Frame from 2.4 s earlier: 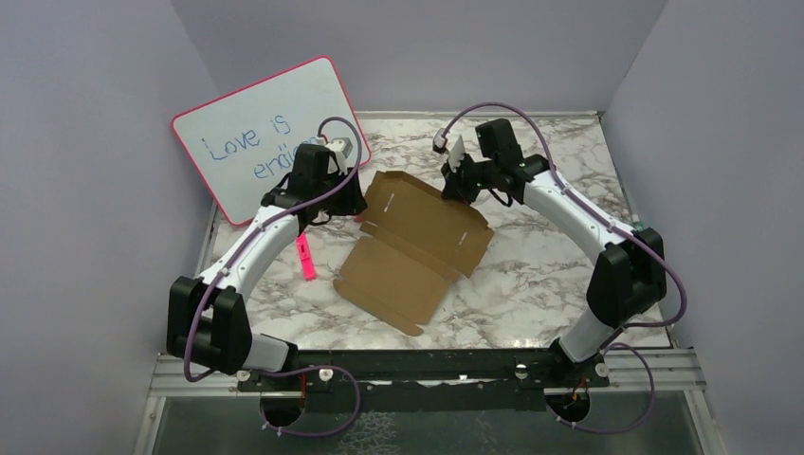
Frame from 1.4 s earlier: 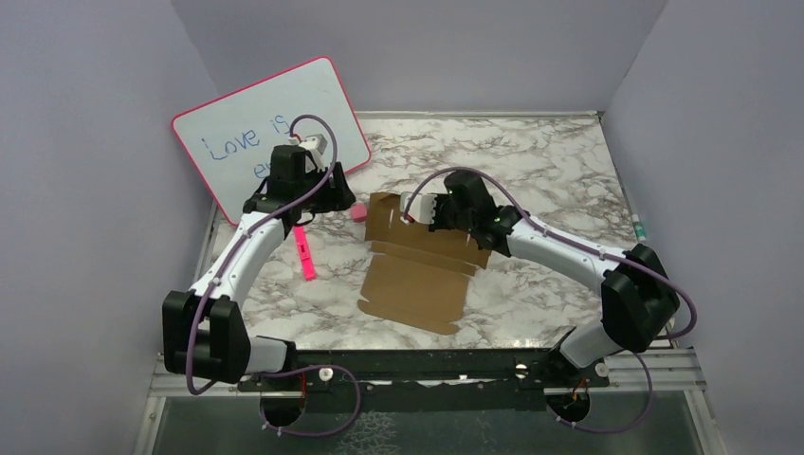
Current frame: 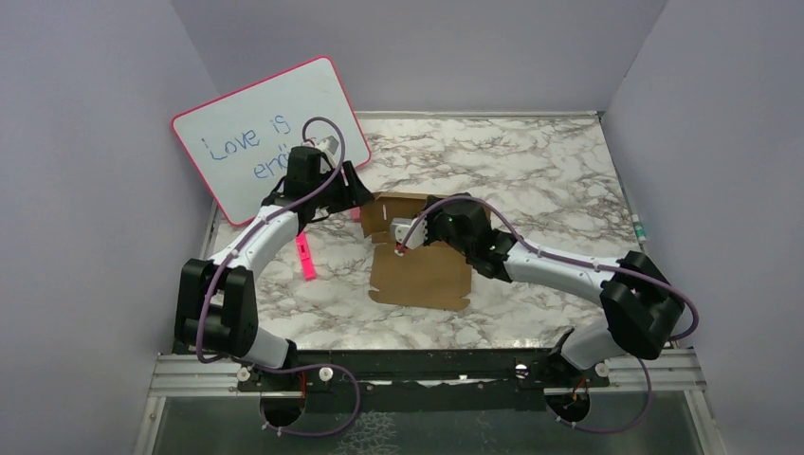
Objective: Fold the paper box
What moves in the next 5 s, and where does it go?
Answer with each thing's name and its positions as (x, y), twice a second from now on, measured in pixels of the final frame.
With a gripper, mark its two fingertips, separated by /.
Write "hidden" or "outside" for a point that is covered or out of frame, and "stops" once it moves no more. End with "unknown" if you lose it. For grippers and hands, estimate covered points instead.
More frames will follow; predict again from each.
robot's left gripper: (357, 201)/(373, 197) (356, 223)/(372, 219) (352, 231)/(368, 227) (349, 197)/(367, 197) (356, 211)/(364, 211) (372, 218)/(372, 218) (381, 226)/(381, 226) (387, 232)/(388, 232) (364, 222)/(376, 223) (330, 213)/(350, 215) (328, 217)/(351, 221)
robot's right gripper: (428, 198)/(428, 198) (425, 210)/(425, 210) (427, 217)/(427, 217) stops

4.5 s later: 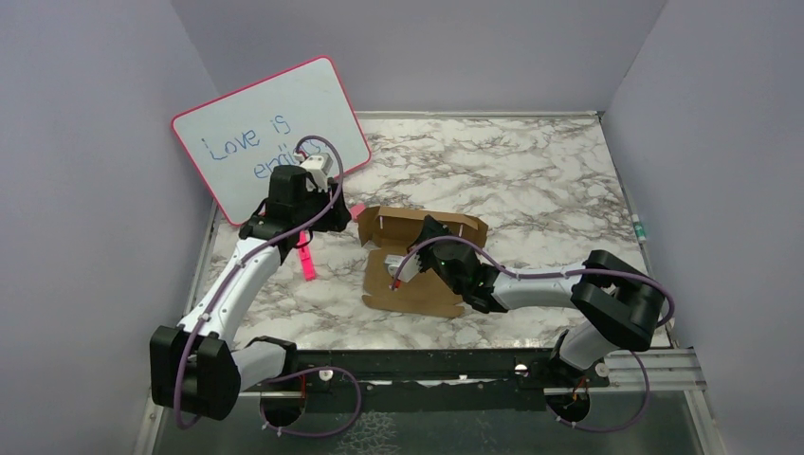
robot's left gripper: (330, 213)/(350, 215) (328, 217)/(351, 221) (317, 218)/(339, 221) (329, 225)/(349, 228) (350, 223)/(368, 229) (363, 222)/(378, 231) (365, 224)/(379, 233) (376, 216)/(389, 223) (380, 214)/(390, 220) (378, 209)/(393, 219) (337, 191)/(352, 199)

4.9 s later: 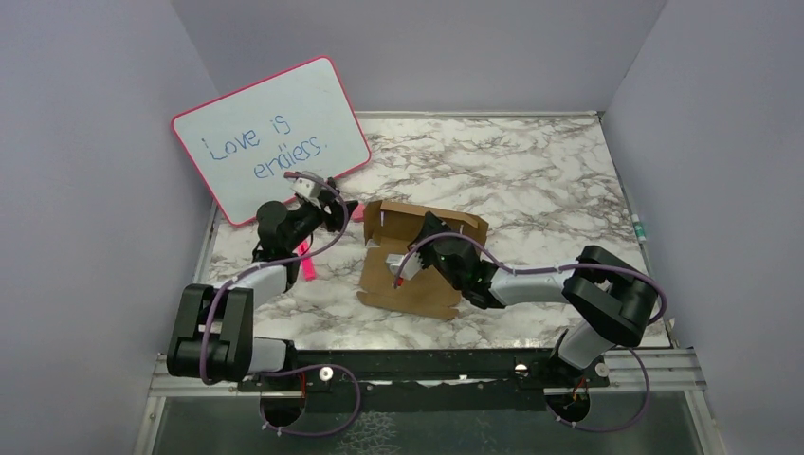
robot's left gripper: (340, 190)/(357, 199) (345, 202)/(358, 207) (368, 209)/(378, 217) (375, 213)/(384, 221) (381, 213)/(389, 220) (381, 212)/(387, 216) (381, 208)/(385, 211) (380, 205)/(382, 206) (376, 205)/(378, 205) (367, 207)/(372, 206) (363, 208)/(372, 208)

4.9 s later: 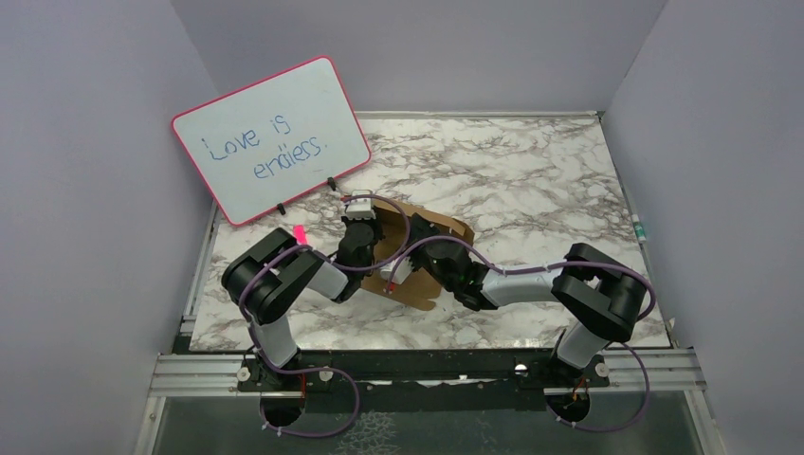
brown cardboard box: (413, 251) (411, 251) (410, 251) (410, 251) (410, 251) (408, 251) (406, 250) (405, 251) (401, 251) (395, 252) (393, 253)
robot's left gripper: (366, 207)/(372, 207) (357, 210)/(371, 210) (353, 212)/(372, 213) (349, 213)/(369, 214) (352, 219)/(371, 220) (357, 215)/(370, 216) (360, 210)/(369, 210) (361, 214)/(363, 214) (358, 217)/(360, 217) (352, 220)/(356, 219) (344, 227)/(360, 224)
robot's right gripper: (412, 216)/(412, 216) (412, 216)/(412, 216) (410, 215)/(410, 215) (410, 215)/(410, 215) (411, 215)/(411, 215) (409, 214)/(409, 214) (407, 214)/(407, 214) (404, 215)/(404, 215) (403, 218)/(402, 215) (411, 222)/(417, 205) (419, 226)/(445, 206)

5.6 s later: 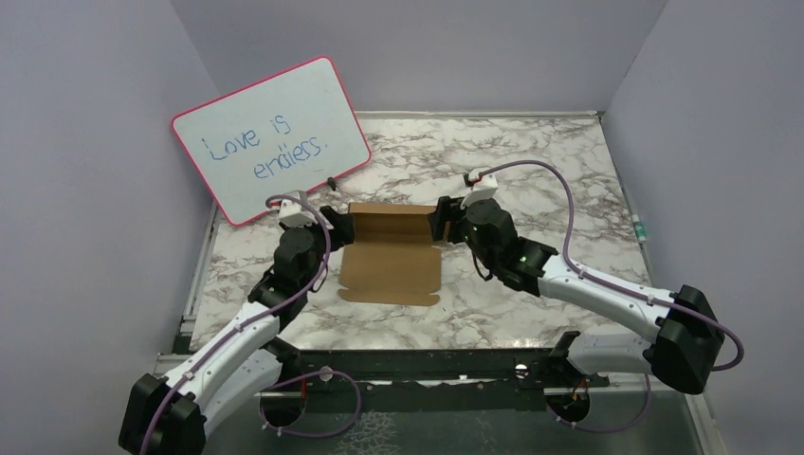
robot's left gripper: (324, 220)/(350, 213) (333, 211)/(351, 204) (343, 211)/(354, 206) (346, 209)/(355, 206) (334, 209)/(349, 204) (372, 226)/(391, 227) (398, 235)/(417, 241) (411, 242)/(432, 253) (409, 245)/(432, 258) (409, 242)/(430, 252) (409, 235)/(423, 240)
robot's right gripper: (429, 214)/(455, 210) (428, 212)/(448, 211) (423, 213)/(439, 214) (420, 218)/(430, 219) (443, 218)/(460, 215) (453, 219)/(470, 213) (449, 219)/(454, 217) (443, 225)/(443, 225) (439, 230)/(439, 230) stops

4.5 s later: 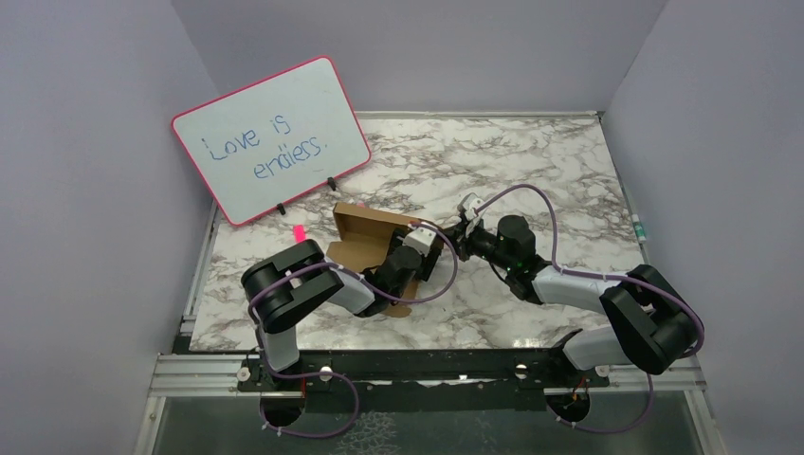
brown cardboard box: (379, 256) (378, 256) (377, 256) (378, 255) (377, 253) (377, 252) (376, 250) (374, 249) (366, 248) (357, 248) (352, 250)
robot's left gripper: (409, 242)/(430, 253) (409, 235)/(423, 241) (404, 241)/(425, 250) (406, 249)/(426, 260) (403, 244)/(415, 249) (407, 244)/(414, 247) (406, 245)/(412, 248) (406, 244)/(412, 246) (408, 244)/(414, 246) (401, 242)/(411, 245) (390, 258)/(397, 260)
robot's right gripper: (437, 233)/(437, 233) (436, 233)/(436, 233) (436, 235)/(436, 235) (436, 235)/(436, 235) (436, 234)/(436, 234) (436, 239)/(438, 236) (446, 229)/(452, 224) (428, 229)/(432, 224) (416, 242)/(420, 237) (412, 241)/(415, 235) (409, 241)/(412, 235)

